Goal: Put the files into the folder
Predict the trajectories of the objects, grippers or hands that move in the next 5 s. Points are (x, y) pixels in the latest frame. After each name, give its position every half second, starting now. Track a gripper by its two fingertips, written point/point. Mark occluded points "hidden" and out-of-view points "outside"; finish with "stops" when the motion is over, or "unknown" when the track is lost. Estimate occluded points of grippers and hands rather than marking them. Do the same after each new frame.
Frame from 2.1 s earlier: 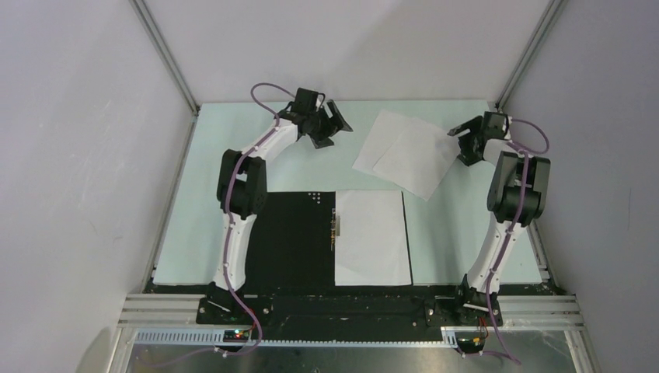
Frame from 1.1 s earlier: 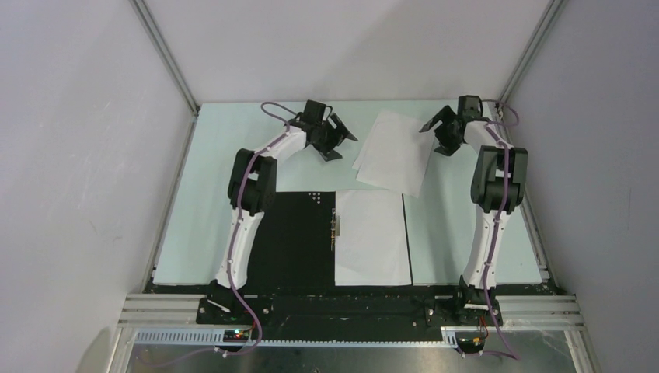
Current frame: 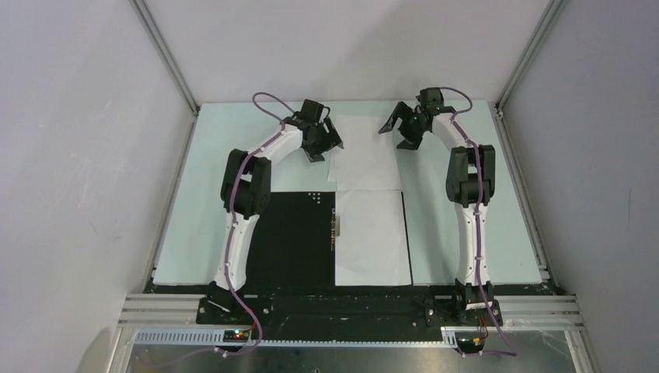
left gripper: (344, 148)/(324, 160) (348, 150)/(329, 161) (349, 155)/(336, 162) (346, 159)/(341, 161) (345, 155)/(342, 157) (345, 152)/(343, 154) (347, 153)/(345, 155) (348, 159)/(346, 160) stops
right gripper: (379, 132)/(396, 146) (382, 144)/(401, 158) (372, 148)/(393, 162) (371, 146)/(393, 161) (374, 145)/(395, 161) (382, 146)/(401, 161) (380, 146)/(402, 159) (385, 146)/(405, 160) (397, 154)/(414, 171) (391, 155)/(410, 173) (389, 158)/(408, 176)

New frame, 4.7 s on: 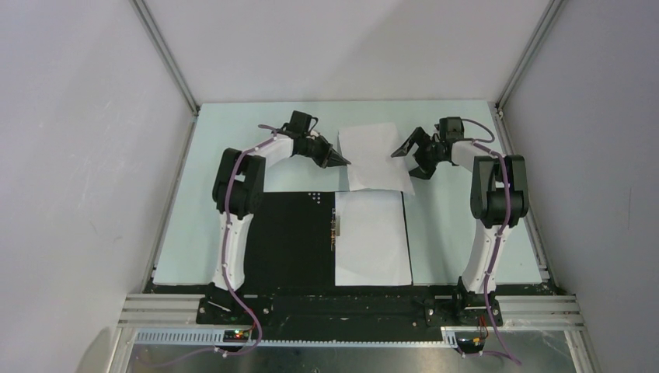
stack of white paper sheets: (375, 158) (372, 159) (370, 161) (371, 167) (373, 180) (375, 207) (373, 230) (371, 236) stops
left gripper: (351, 163)/(349, 165) (349, 161)/(347, 163) (347, 163)/(345, 164) (346, 170)/(342, 174) (343, 174)/(335, 186) (335, 194)/(322, 206) (328, 215)/(319, 221) (327, 222)/(321, 225) (326, 223)/(321, 226) (325, 231)/(319, 233) (341, 272)/(335, 272)
right gripper: (390, 157)/(409, 173) (388, 160)/(407, 177) (385, 163)/(406, 182) (385, 169)/(403, 184) (390, 180)/(393, 182) (395, 205)/(397, 207) (395, 231)/(397, 234) (389, 241)/(398, 244) (386, 241)/(405, 248) (387, 218)/(406, 226) (381, 183)/(391, 187)

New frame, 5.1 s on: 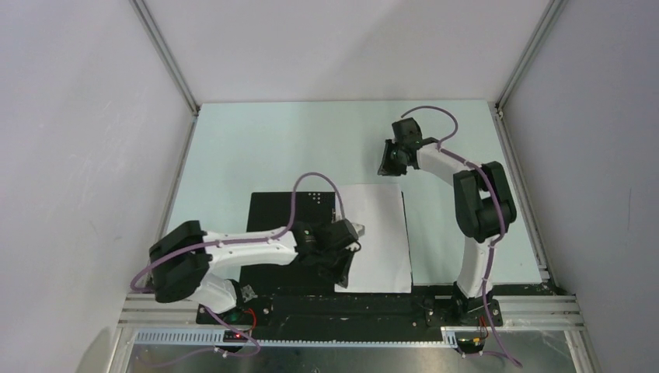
left gripper: (347, 286)/(342, 285) (361, 298)/(357, 296) (366, 305)/(361, 303) (370, 306)/(365, 304) (373, 307)/(368, 305) (373, 307)/(368, 305) (372, 304)/(367, 302) (367, 292)/(361, 290) (354, 261)/(347, 260) (328, 222)/(321, 223) (329, 210)/(323, 212)
right gripper: (378, 173)/(385, 175) (374, 176)/(379, 177) (372, 178)/(376, 179) (370, 179)/(374, 180) (368, 182)/(372, 182) (368, 185)/(372, 185) (367, 185)/(373, 186) (367, 181)/(377, 184) (383, 180)/(400, 188) (390, 184)/(407, 193) (385, 183)/(404, 193)

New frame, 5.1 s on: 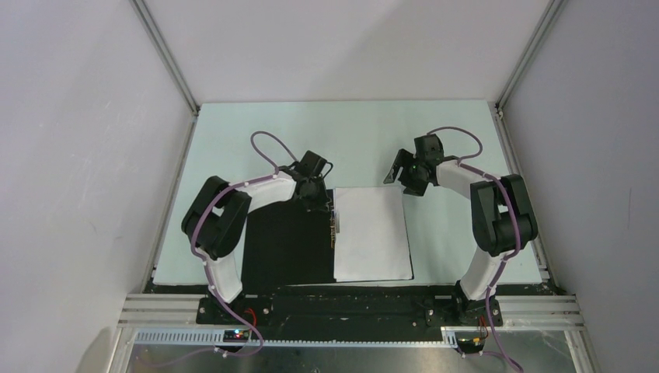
left gripper: (329, 209)/(324, 211) (329, 209)/(324, 211) (329, 209)/(324, 211) (329, 208)/(324, 210) (327, 231)/(320, 232) (330, 248)/(324, 248) (332, 259)/(327, 258) (333, 262)/(327, 261) (327, 257)/(322, 256) (318, 242)/(313, 242) (312, 229)/(307, 230)
right gripper: (384, 182)/(404, 193) (382, 183)/(402, 193) (379, 182)/(401, 192) (377, 184)/(401, 193) (392, 189)/(416, 201) (390, 214)/(415, 223) (385, 233)/(409, 240) (384, 238)/(408, 244) (390, 231)/(413, 239) (393, 212)/(410, 219) (394, 194)/(403, 199)

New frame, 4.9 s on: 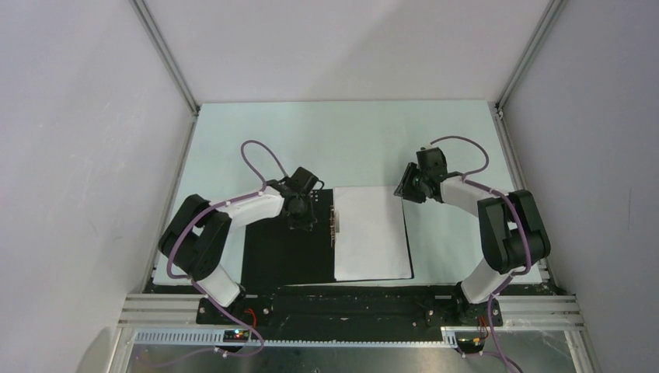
left gripper: (312, 229)/(307, 230) (312, 229)/(307, 230) (312, 229)/(307, 230) (312, 229)/(307, 230) (312, 229)/(307, 230) (312, 229)/(307, 230) (310, 229)/(305, 230) (297, 233)/(292, 235) (291, 234)/(286, 237) stops
right gripper: (394, 194)/(404, 199) (393, 193)/(402, 197) (391, 193)/(401, 197) (387, 193)/(399, 197) (385, 193)/(398, 196) (384, 193)/(399, 197) (374, 195)/(388, 199) (346, 212)/(355, 214) (334, 222)/(341, 224) (333, 223)/(340, 226) (333, 228)/(340, 228)

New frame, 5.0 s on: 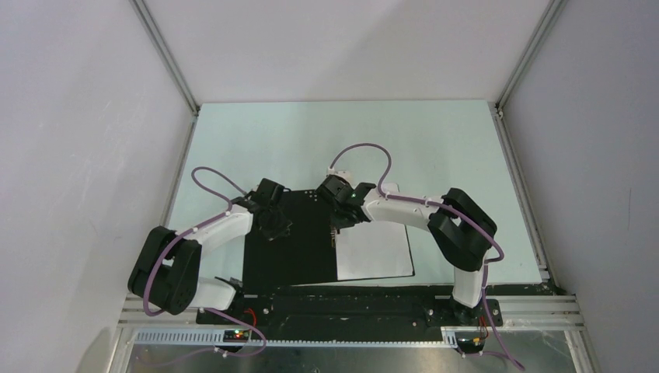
left gripper: (291, 233)/(286, 236) (291, 233)/(286, 236) (290, 233)/(285, 236) (293, 224)/(288, 227) (310, 215)/(304, 218) (321, 216)/(315, 219) (327, 223)/(321, 224) (330, 227)/(324, 228) (325, 227)/(319, 229) (300, 240)/(295, 242) (293, 246)/(288, 249)
right gripper: (333, 229)/(340, 229) (333, 234)/(340, 235) (333, 238)/(340, 239) (336, 234)/(343, 235) (338, 229)/(345, 231) (338, 229)/(345, 230) (338, 229)/(345, 230) (338, 229)/(345, 230) (338, 228)/(345, 229) (335, 225)/(342, 227) (321, 217)/(329, 219)

